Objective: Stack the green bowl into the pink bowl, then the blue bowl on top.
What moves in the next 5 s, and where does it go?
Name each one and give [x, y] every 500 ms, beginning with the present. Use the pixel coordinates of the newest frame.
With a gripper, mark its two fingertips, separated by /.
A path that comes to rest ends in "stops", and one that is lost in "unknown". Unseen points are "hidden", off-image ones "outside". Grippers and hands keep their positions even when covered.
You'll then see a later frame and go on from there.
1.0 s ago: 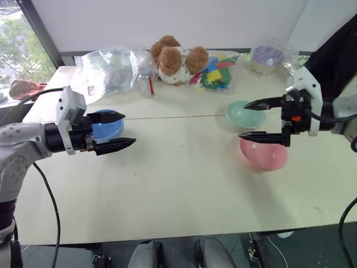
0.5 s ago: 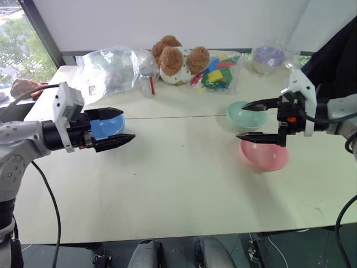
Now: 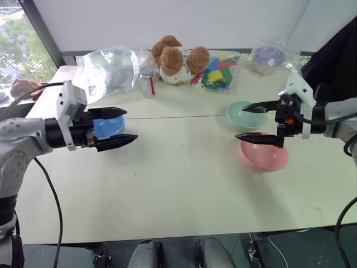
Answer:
pink bowl: [264, 151] [264, 151] [264, 151] [264, 151] [243, 135] [193, 151] [189, 151] [186, 151] [186, 151] [191, 151] [191, 151]
green bowl: [247, 116] [247, 116] [247, 116] [247, 116] [247, 116] [247, 116] [244, 116] [240, 115] [235, 103] [191, 137] [192, 147]
left gripper: [127, 112]/[138, 136] [127, 104]/[137, 128] [134, 106]/[143, 129] [134, 112]/[143, 135] [132, 109]/[141, 132] [129, 111]/[138, 135] [128, 110]/[138, 133] [130, 108]/[140, 131] [129, 108]/[139, 131] [129, 107]/[139, 131] [121, 110]/[133, 135]
right gripper: [242, 109]/[234, 136] [249, 124]/[240, 147] [263, 149]/[252, 169] [260, 165]/[253, 179] [246, 146]/[237, 155] [199, 165]/[197, 171] [214, 144]/[214, 155] [242, 116]/[235, 131] [234, 114]/[228, 121] [202, 146]/[198, 159] [189, 130]/[196, 157]

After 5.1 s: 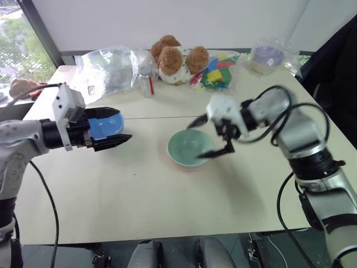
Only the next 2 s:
blue bowl: [104, 126] [103, 126] [106, 123] [135, 114] [190, 131]
left gripper: [120, 111]/[132, 136] [96, 122]/[108, 144] [101, 132]/[108, 146] [132, 127]/[137, 133] [177, 141]/[180, 151]
right gripper: [186, 127]/[196, 157] [216, 93]/[212, 122] [231, 101]/[227, 130] [247, 109]/[241, 137] [264, 119]/[255, 147]

